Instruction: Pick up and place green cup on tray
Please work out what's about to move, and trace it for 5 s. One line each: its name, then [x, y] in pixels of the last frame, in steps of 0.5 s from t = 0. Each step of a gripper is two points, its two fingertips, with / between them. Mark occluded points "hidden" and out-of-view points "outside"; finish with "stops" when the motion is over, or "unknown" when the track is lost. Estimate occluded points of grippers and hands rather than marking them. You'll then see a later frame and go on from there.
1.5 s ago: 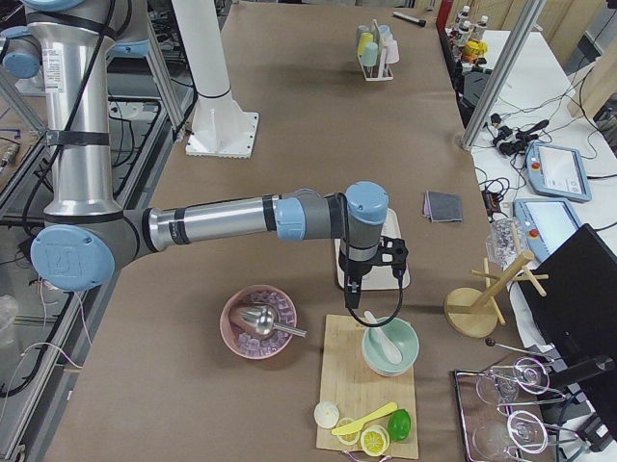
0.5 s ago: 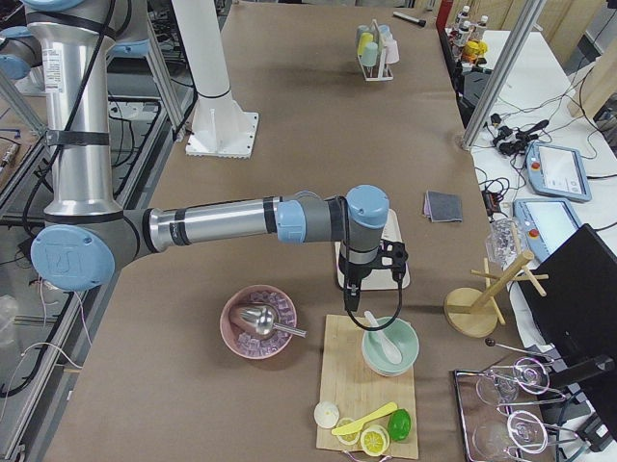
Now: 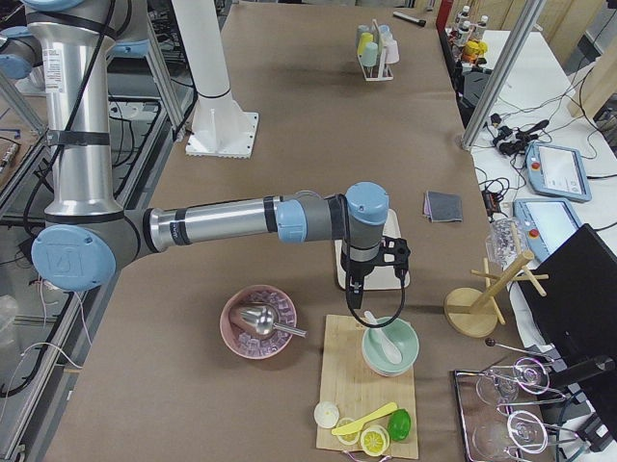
robot's left gripper: outside outside outside outside outside outside outside outside/[350, 6] [369, 10]/[351, 20] [365, 25]/[348, 33] [364, 32]/[350, 32]
robot's right gripper: [355, 275]/[354, 306] [356, 279]/[356, 310] [374, 293]/[377, 326] [400, 272]/[400, 304] [390, 258]/[389, 287] [365, 271]/[365, 300] [351, 268]/[353, 294] [344, 277]/[346, 300] [351, 279]/[353, 293] [354, 281]/[356, 292] [353, 287]/[355, 297]

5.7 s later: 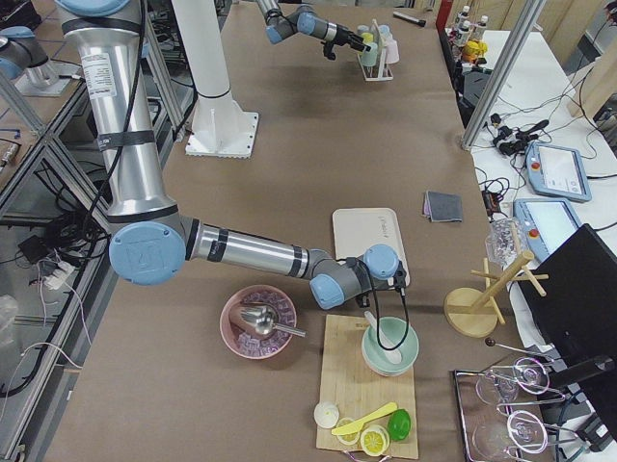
pale green cup: [369, 54] [369, 54] [369, 54] [369, 54] [369, 54] [369, 54] [369, 54] [369, 54] [370, 52] [371, 49] [372, 41]
cream rectangular tray: [371, 248] [371, 248] [371, 248] [370, 248] [369, 243] [377, 220] [384, 196] [386, 172] [365, 149] [349, 132] [348, 135]
robot's left gripper: [369, 50]/[362, 41] [369, 52]/[363, 43] [369, 57]/[362, 47] [370, 62]/[364, 52] [370, 64]/[364, 54] [371, 64]/[365, 54] [372, 63]/[366, 52] [372, 62]/[366, 51] [373, 61]/[368, 53] [374, 56]/[369, 48] [373, 47]/[369, 40]
robot's right gripper: [356, 287]/[357, 294] [356, 288]/[357, 294] [355, 288]/[356, 295] [355, 290]/[356, 293] [357, 288]/[357, 290] [362, 270]/[362, 272] [371, 227]/[371, 229] [369, 178]/[369, 179] [345, 157]/[345, 158] [333, 159]/[333, 160] [334, 163]/[335, 164]

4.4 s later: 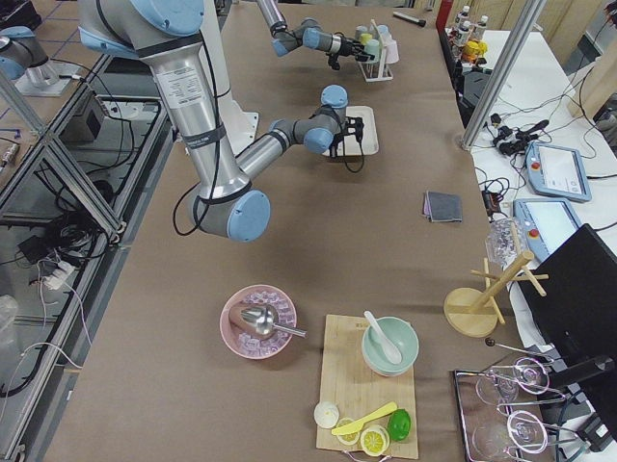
pale green cup: [371, 51] [372, 43] [372, 33] [371, 20] [369, 21] [365, 38] [358, 53] [352, 67] [351, 83] [352, 98] [355, 109]
robot's left gripper: [373, 58]/[369, 50] [373, 49]/[369, 42] [374, 43]/[371, 35] [373, 27]/[370, 21] [372, 19]/[369, 20] [369, 31]/[364, 41] [364, 51]/[355, 64] [356, 68]/[345, 78] [357, 83]/[345, 90] [359, 99]/[347, 104] [361, 112]/[350, 116]
robot's right gripper: [334, 157]/[334, 158] [334, 163]/[334, 164] [337, 161]/[337, 162] [337, 161]/[337, 162] [336, 162]/[336, 163] [335, 164]/[335, 165] [342, 161]/[341, 175] [363, 170]/[362, 190] [381, 192]/[383, 213] [383, 242]/[388, 268] [362, 290]/[365, 323]

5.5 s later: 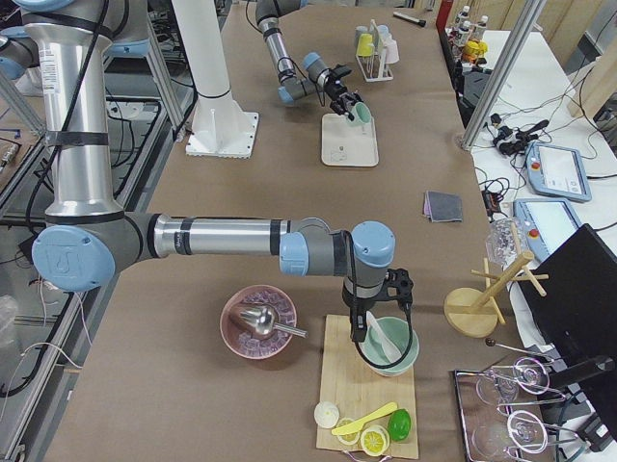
pale green cup: [359, 115] [358, 118] [357, 122] [355, 125] [354, 126] [353, 127] [352, 128] stops
robot's left gripper: [365, 115]/[354, 121] [366, 121]/[355, 128] [365, 124]/[354, 131] [361, 126]/[349, 132] [359, 127]/[348, 132] [359, 128]/[347, 133] [357, 128]/[345, 134] stops

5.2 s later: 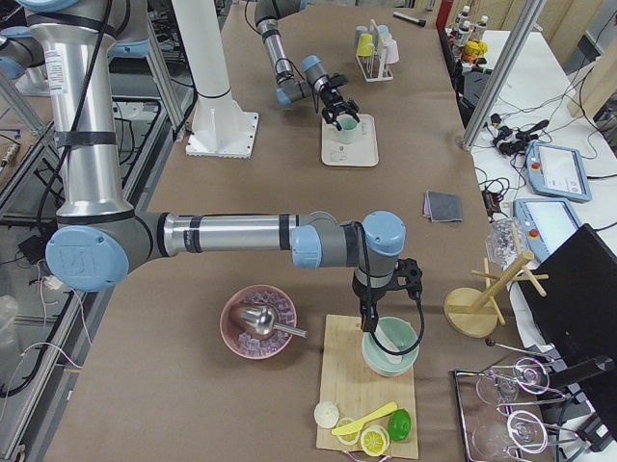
robot's left gripper: [358, 124]/[341, 132] [370, 107]/[352, 115] [388, 84]/[373, 96] [392, 62]/[380, 78] [383, 44]/[380, 59] [384, 13]/[387, 22] outside outside outside outside outside
robot's right gripper: [362, 294]/[366, 327] [364, 292]/[369, 325] [365, 292]/[370, 325] [369, 304]/[376, 336] [366, 309]/[373, 342] stops

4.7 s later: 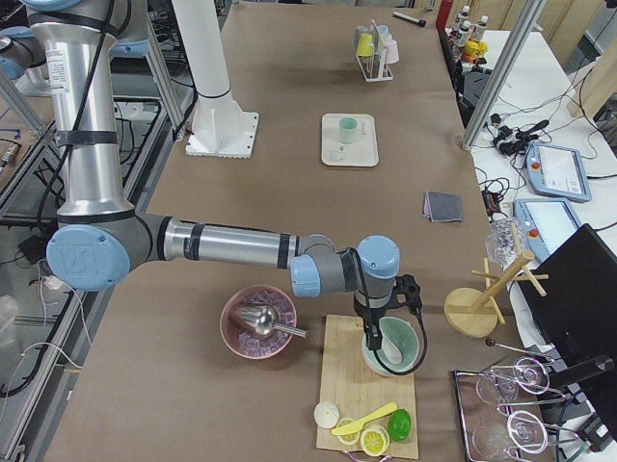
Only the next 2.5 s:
robot's right gripper: [364, 312]/[371, 345] [366, 310]/[373, 343] [362, 314]/[368, 347] [361, 315]/[366, 348] [358, 302]/[360, 336] [352, 293]/[353, 327]

